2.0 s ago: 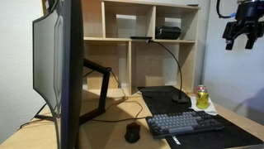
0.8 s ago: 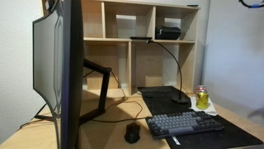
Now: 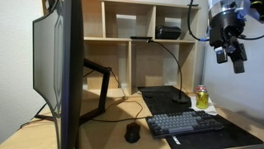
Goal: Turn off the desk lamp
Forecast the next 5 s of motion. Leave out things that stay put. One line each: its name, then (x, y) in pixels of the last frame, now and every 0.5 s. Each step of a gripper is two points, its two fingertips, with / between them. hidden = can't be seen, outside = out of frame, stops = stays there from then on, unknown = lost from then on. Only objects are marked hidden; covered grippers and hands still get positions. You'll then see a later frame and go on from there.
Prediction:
gripper: (237, 72)/(223, 63) (198, 83)/(179, 74) (192, 82)/(174, 73) (162, 85)/(150, 75) (157, 83)/(148, 73) (148, 80)/(144, 71) (150, 82)/(148, 74) (149, 84)/(150, 77) (151, 88)/(153, 82) (153, 82)/(156, 79) (158, 89)/(161, 82)

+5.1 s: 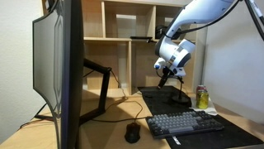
gripper: (158, 89)/(161, 83) (157, 89)/(159, 83) (159, 96)/(157, 90) (155, 92)/(154, 87) (155, 95)/(154, 89) (153, 95)/(152, 89) (154, 95)/(152, 90) (151, 94)/(150, 88) (151, 95)/(151, 90) (145, 85)/(147, 80) (146, 84)/(148, 80)

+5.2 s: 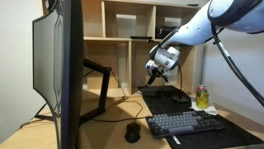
gripper: (146, 87)/(149, 83) (150, 93)/(151, 89) (150, 97)/(152, 93) (149, 99)/(151, 94) (149, 98)/(150, 95) (150, 96)/(150, 95) (150, 97)/(150, 96) (150, 99)/(150, 96) (150, 95)/(150, 90) (151, 92)/(150, 87) (149, 96)/(149, 91)

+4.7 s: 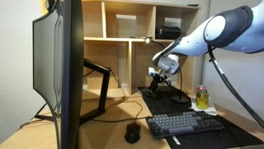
gripper: (150, 94)/(150, 89) (149, 96)/(149, 91) (149, 98)/(150, 93) (149, 98)/(149, 94) (149, 96)/(150, 94) (149, 95)/(149, 94) (149, 98)/(149, 94) (149, 98)/(149, 94) (148, 98)/(148, 94) (147, 97)/(147, 94) (146, 98)/(146, 97)

